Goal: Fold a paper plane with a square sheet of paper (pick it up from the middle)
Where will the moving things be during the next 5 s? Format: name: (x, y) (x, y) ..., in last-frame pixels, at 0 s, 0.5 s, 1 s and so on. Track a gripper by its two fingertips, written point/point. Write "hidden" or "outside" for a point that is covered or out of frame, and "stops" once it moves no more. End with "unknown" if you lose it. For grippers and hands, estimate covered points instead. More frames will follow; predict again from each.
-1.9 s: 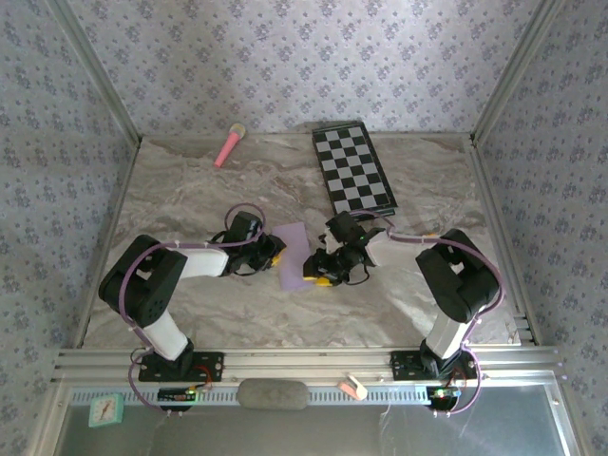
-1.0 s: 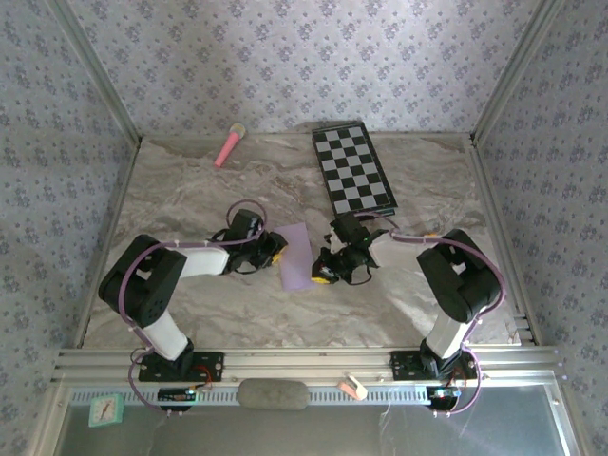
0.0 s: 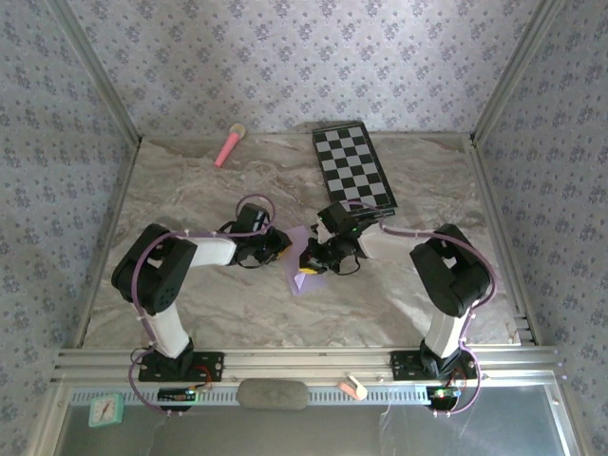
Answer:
robot's left gripper: (287, 249)/(290, 245) (287, 249)/(290, 246) (288, 249)/(290, 246) (288, 249)/(290, 246) (288, 249)/(290, 246) (288, 249)/(290, 246) (288, 249)/(290, 246) (288, 249)/(290, 246) (265, 230)/(268, 225) (268, 243)/(271, 239) (286, 259)/(286, 259)
robot's right gripper: (300, 269)/(300, 269) (297, 270)/(297, 270) (296, 268)/(296, 268) (294, 267)/(294, 267) (294, 268)/(294, 268) (294, 267)/(294, 267) (294, 268)/(294, 268) (293, 268)/(295, 268) (287, 263)/(295, 267) (289, 264)/(295, 267) (294, 266)/(294, 266)

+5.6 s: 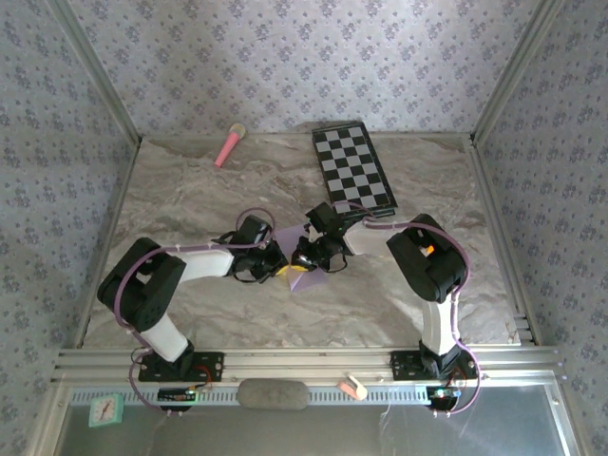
robot's left gripper: (286, 266)/(286, 266) (286, 266)/(286, 266) (287, 264)/(287, 264) (291, 259)/(292, 259) (293, 274)/(295, 273) (291, 280)/(292, 279) (285, 287)/(286, 287) (281, 278)/(282, 277) (288, 274)/(289, 274) stops
robot's right gripper: (294, 266)/(294, 266) (300, 262)/(300, 262) (304, 264)/(304, 264) (304, 263)/(304, 263) (304, 263)/(304, 263) (304, 263)/(304, 263) (304, 263)/(304, 263) (304, 263)/(304, 263) (303, 262)/(304, 262) (305, 261)/(306, 261) (299, 270)/(299, 270)

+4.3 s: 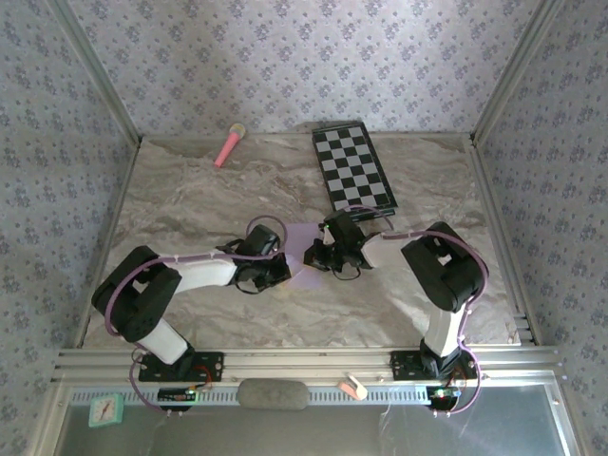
robot's left gripper: (288, 277)/(288, 277) (288, 278)/(288, 277) (287, 278)/(287, 278) (284, 280)/(285, 280) (284, 280)/(284, 280) (285, 277)/(285, 276) (293, 269)/(293, 269) (293, 275)/(293, 275) (292, 277)/(293, 276) (280, 295)/(281, 295) (284, 264)/(290, 261)
robot's right gripper: (305, 262)/(306, 262) (299, 269)/(299, 269) (297, 270)/(297, 270) (295, 269)/(295, 269) (312, 253)/(312, 253) (313, 244)/(313, 244) (305, 264)/(305, 264) (302, 261)/(302, 261) (300, 261)/(300, 261) (301, 260)/(301, 260) (307, 249)/(317, 253)

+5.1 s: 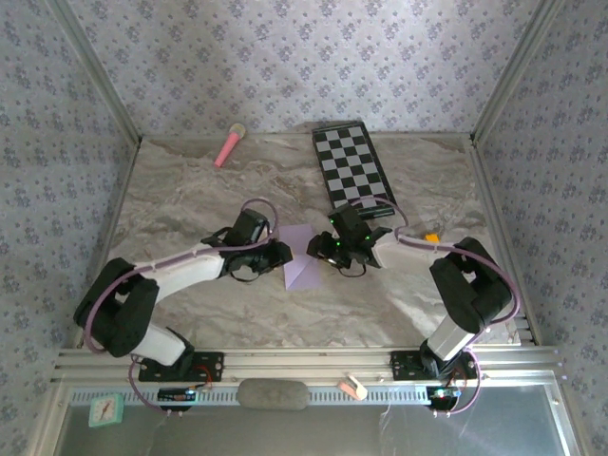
purple paper sheet: (299, 256) (300, 256) (300, 255) (300, 255) (296, 231) (289, 199) (283, 195) (281, 195) (268, 200) (248, 226) (254, 242)
robot's left gripper: (286, 261)/(292, 258) (281, 258)/(284, 257) (280, 262)/(282, 260) (280, 262)/(281, 260) (251, 235)/(260, 226) (260, 225)/(270, 209) (275, 217)/(281, 208) (278, 211)/(279, 209) (261, 216)/(262, 215) (229, 234)/(230, 234) (258, 254)/(266, 256)
robot's right gripper: (310, 252)/(321, 257) (305, 257)/(315, 263) (299, 259)/(308, 265) (294, 257)/(297, 259) (296, 243)/(296, 243) (290, 201)/(290, 201) (284, 199)/(285, 199) (288, 198)/(290, 200) (328, 196)/(345, 204) (356, 203)/(382, 214) (373, 203)/(398, 217)

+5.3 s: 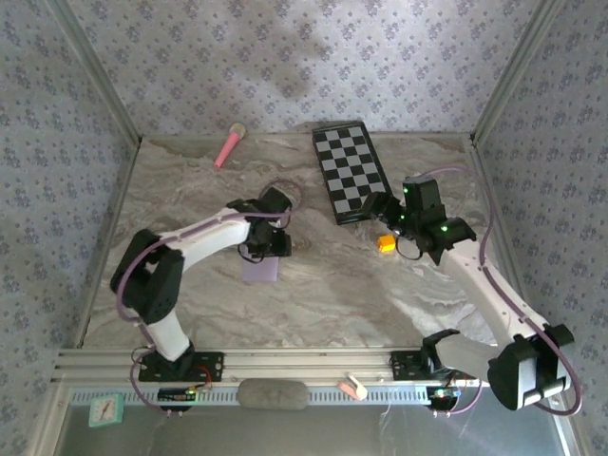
purple paper sheet: (261, 250) (261, 250) (263, 250) (273, 254) (288, 260) stops
robot's left gripper: (268, 253)/(284, 253) (218, 238)/(242, 220) (195, 247)/(216, 223) (207, 251)/(228, 229) (232, 272)/(252, 251) (256, 281)/(268, 268) (267, 289)/(277, 280) (272, 289)/(282, 280) (277, 277)/(283, 270) stops
robot's right gripper: (369, 204)/(394, 218) (304, 234)/(325, 240) (252, 247)/(272, 251) (269, 257)/(288, 259) (283, 253)/(302, 255) (288, 261)/(306, 264) stops

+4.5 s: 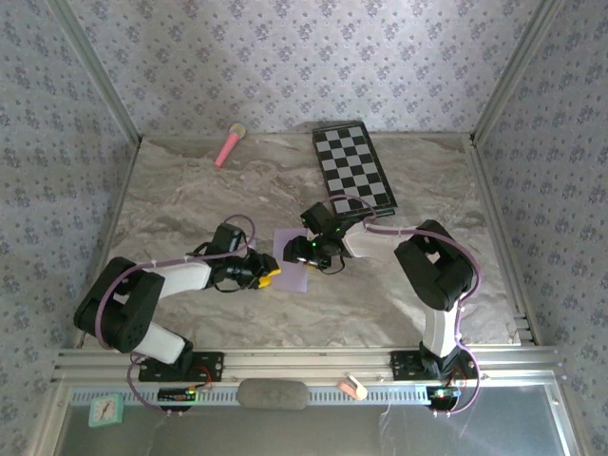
robot's left gripper: (274, 277)/(280, 270) (276, 274)/(280, 268) (278, 264)/(278, 264) (278, 260)/(278, 259) (280, 258)/(280, 258) (280, 259)/(281, 259) (280, 259)/(281, 259) (280, 259)/(281, 259) (267, 259)/(272, 250) (273, 248)/(281, 240) (279, 256)/(283, 253)
robot's right gripper: (289, 259)/(306, 264) (289, 259)/(306, 264) (289, 260)/(307, 263) (291, 256)/(320, 243) (280, 287)/(299, 259) (288, 273)/(298, 259) (287, 275)/(295, 263) (286, 272)/(291, 264) (285, 277)/(285, 277) (282, 290)/(282, 290) (284, 290)/(284, 290)

